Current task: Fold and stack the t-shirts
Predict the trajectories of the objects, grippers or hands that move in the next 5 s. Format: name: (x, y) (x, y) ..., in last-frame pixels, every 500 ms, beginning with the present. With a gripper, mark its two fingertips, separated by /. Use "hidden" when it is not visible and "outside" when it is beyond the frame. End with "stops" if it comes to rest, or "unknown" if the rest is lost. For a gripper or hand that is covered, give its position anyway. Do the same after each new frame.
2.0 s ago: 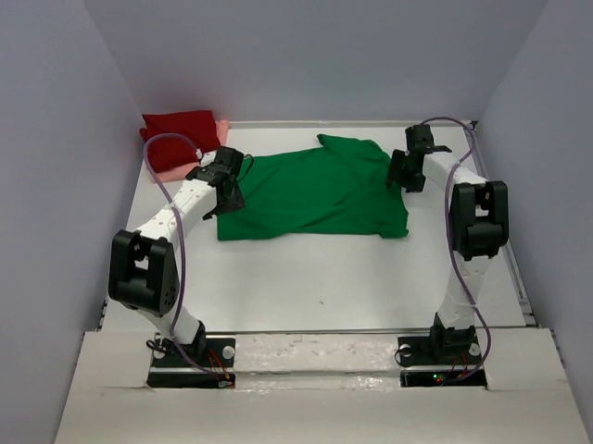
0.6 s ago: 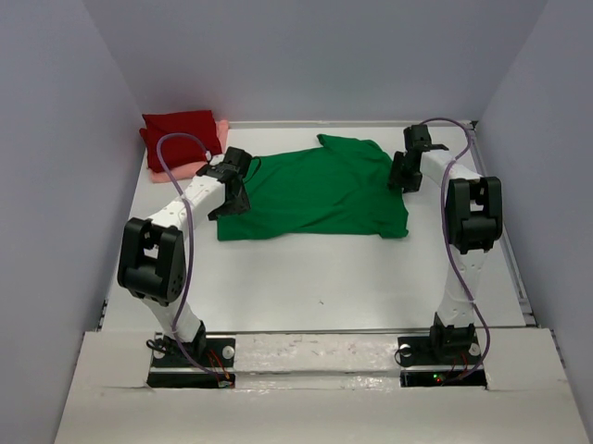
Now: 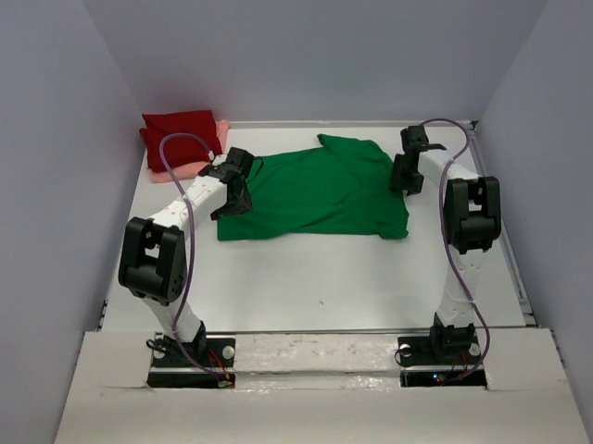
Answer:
green t-shirt: (313, 192) (313, 192) (313, 192) (313, 192) (313, 192) (314, 197) (315, 203) (315, 208) stops
robot's left gripper: (220, 218)/(241, 213) (221, 217)/(242, 212) (218, 219)/(238, 213) (237, 204)/(237, 204) (246, 217)/(246, 217) (251, 223)/(251, 223) (252, 237)/(252, 237) (254, 257)/(254, 257) (249, 237)/(249, 237) (254, 201)/(254, 201) (241, 207)/(241, 207)
robot's right gripper: (395, 191)/(407, 194) (386, 185)/(399, 187) (394, 196)/(408, 198) (395, 195)/(395, 195) (386, 205)/(386, 205) (384, 218)/(384, 218) (383, 235)/(383, 235) (391, 247)/(391, 247) (390, 244)/(390, 244) (350, 193)/(350, 193) (336, 200)/(336, 200)

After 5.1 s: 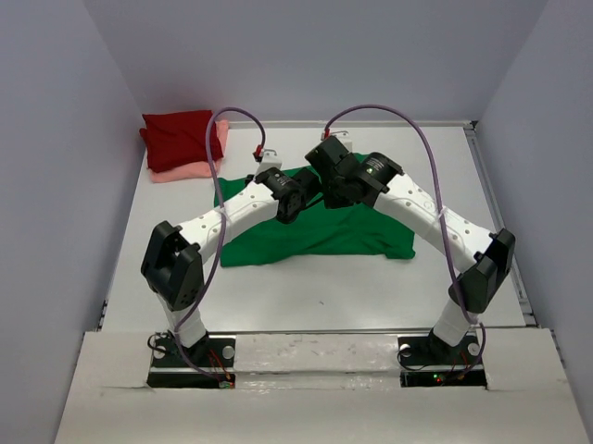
robot's left gripper: (239, 206)/(239, 206) (236, 203)/(236, 203) (232, 177)/(233, 177) (189, 134)/(196, 131) (217, 149)/(222, 148) (231, 152)/(235, 150) (239, 158)/(244, 157) (242, 157)/(247, 156) (245, 154)/(250, 153) (244, 151)/(249, 149) (241, 150)/(246, 148)
robot's right gripper: (334, 199)/(334, 199) (335, 203)/(335, 203) (344, 182)/(344, 182) (378, 128)/(398, 129) (389, 152)/(404, 154) (388, 143)/(404, 144) (381, 141)/(396, 141) (373, 143)/(387, 143) (369, 150)/(378, 151) (371, 157)/(372, 157) (368, 158)/(368, 158)

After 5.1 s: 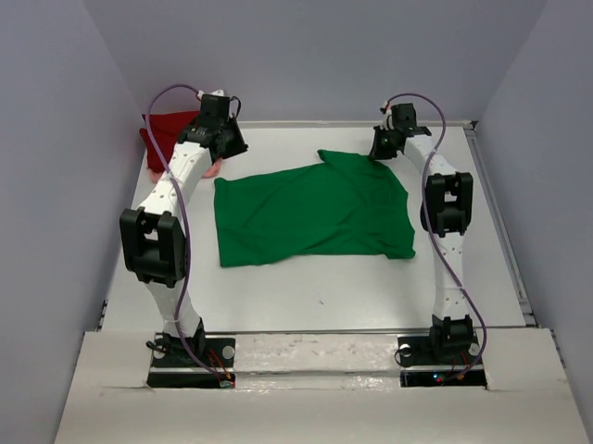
robot's left gripper: (239, 151)/(244, 149) (232, 163)/(237, 161) (229, 171)/(235, 169) (220, 172)/(227, 170) (212, 168)/(224, 163) (213, 176)/(224, 171) (216, 176)/(225, 171) (213, 178)/(221, 175) (220, 182)/(226, 179) (224, 183)/(225, 182) (221, 184)/(221, 184)
robot's right gripper: (368, 158)/(368, 158) (385, 151)/(385, 151) (388, 175)/(388, 175) (383, 185)/(383, 185) (385, 187)/(385, 187) (386, 182)/(386, 182) (384, 180)/(384, 180) (382, 177)/(388, 177) (382, 174)/(389, 175) (382, 174)/(389, 174) (374, 163)/(391, 163)

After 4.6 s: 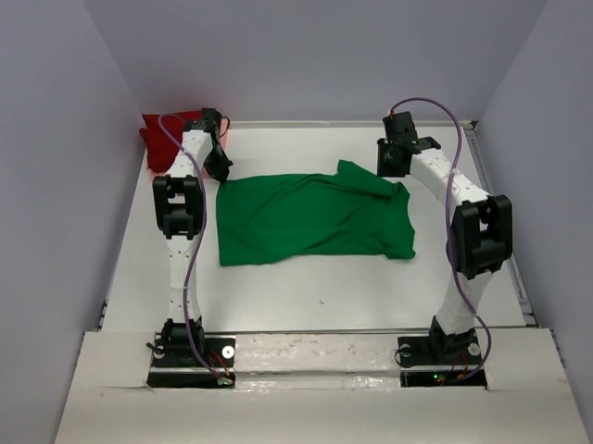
robot's left gripper: (224, 183)/(224, 183) (220, 183)/(220, 183) (218, 172)/(218, 172) (219, 173)/(219, 173) (220, 173)/(220, 173) (225, 174)/(225, 174) (226, 174)/(226, 174) (226, 174)/(226, 174) (236, 174)/(236, 174) (249, 175)/(249, 175) (232, 157)/(232, 157)
robot's right gripper: (382, 174)/(389, 174) (368, 152)/(387, 152) (380, 165)/(396, 166) (378, 173)/(389, 174) (379, 171)/(379, 171) (383, 156)/(386, 156) (376, 175)/(391, 176) (378, 176)/(378, 176) (385, 167)/(385, 167) (378, 165)/(391, 166) (376, 172)/(389, 173)

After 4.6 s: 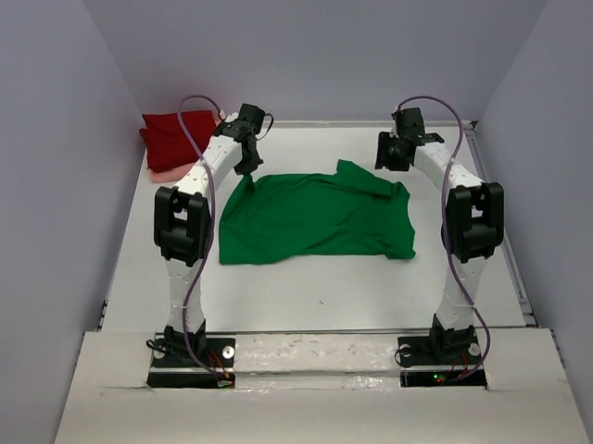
robot's left gripper: (247, 173)/(247, 173) (230, 157)/(230, 157) (227, 159)/(227, 159) (226, 159)/(226, 159) (228, 163)/(228, 163) (231, 166)/(231, 166) (233, 166)/(233, 166) (234, 168)/(234, 168) stops
robot's right gripper: (377, 167)/(390, 168) (377, 173)/(390, 174) (380, 175)/(393, 177) (380, 185)/(392, 186) (378, 181)/(384, 182) (376, 181)/(380, 181) (377, 174)/(383, 174) (379, 167)/(385, 167) (380, 171)/(386, 171) (382, 178)/(388, 178) (384, 178)/(385, 178)

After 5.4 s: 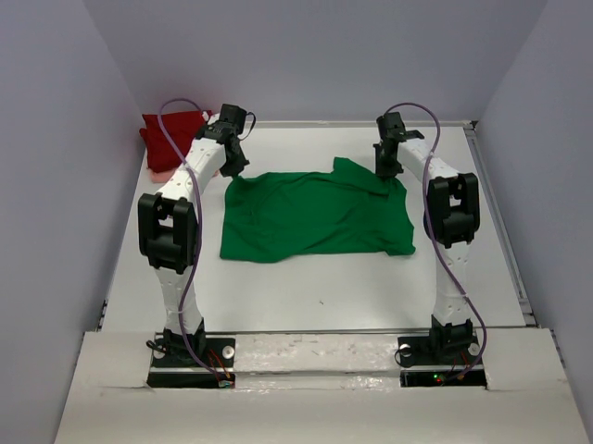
robot's left gripper: (235, 174)/(235, 174) (238, 172)/(238, 172) (236, 175)/(236, 175) (231, 178)/(231, 178) (232, 177)/(232, 177) (233, 180)/(233, 180) (234, 183)/(234, 183) (234, 187)/(234, 187) stops
robot's right gripper: (385, 178)/(385, 178) (389, 167)/(389, 167) (385, 197)/(385, 197) (374, 223)/(390, 223) (368, 194)/(383, 193) (385, 197)/(395, 198) (384, 199)/(394, 201) (385, 199)/(394, 201) (387, 203)/(395, 205) (389, 208)/(390, 208) (391, 207)/(392, 207)

